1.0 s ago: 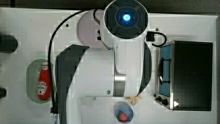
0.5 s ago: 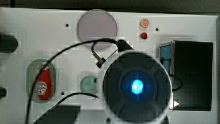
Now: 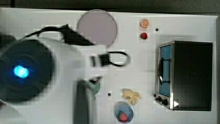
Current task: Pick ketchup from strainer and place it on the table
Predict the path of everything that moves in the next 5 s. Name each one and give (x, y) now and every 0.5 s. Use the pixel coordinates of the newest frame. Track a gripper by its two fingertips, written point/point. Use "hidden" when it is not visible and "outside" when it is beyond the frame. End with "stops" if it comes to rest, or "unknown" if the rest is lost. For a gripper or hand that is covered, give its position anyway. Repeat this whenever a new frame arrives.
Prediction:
red ketchup bottle: hidden (44, 82) (44, 82) (44, 82) (44, 82) (44, 82) (44, 81) (44, 80) (37, 79) (48, 68) (79, 46)
gripper: (93, 72)/(71, 58) (56, 84)/(35, 78) (31, 89)/(11, 88) (42, 92)/(24, 93) (46, 92)/(30, 92) (52, 89)/(37, 88) (48, 87)/(37, 86) (48, 89)/(38, 88) (38, 89)/(26, 87) (49, 78)/(36, 76) (82, 57)/(69, 52)

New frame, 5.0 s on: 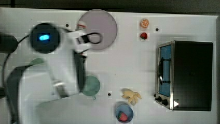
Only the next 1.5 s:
gripper: (79, 58)/(66, 53) (120, 56)/(107, 49) (126, 72)/(116, 65) (123, 74)/(113, 69)

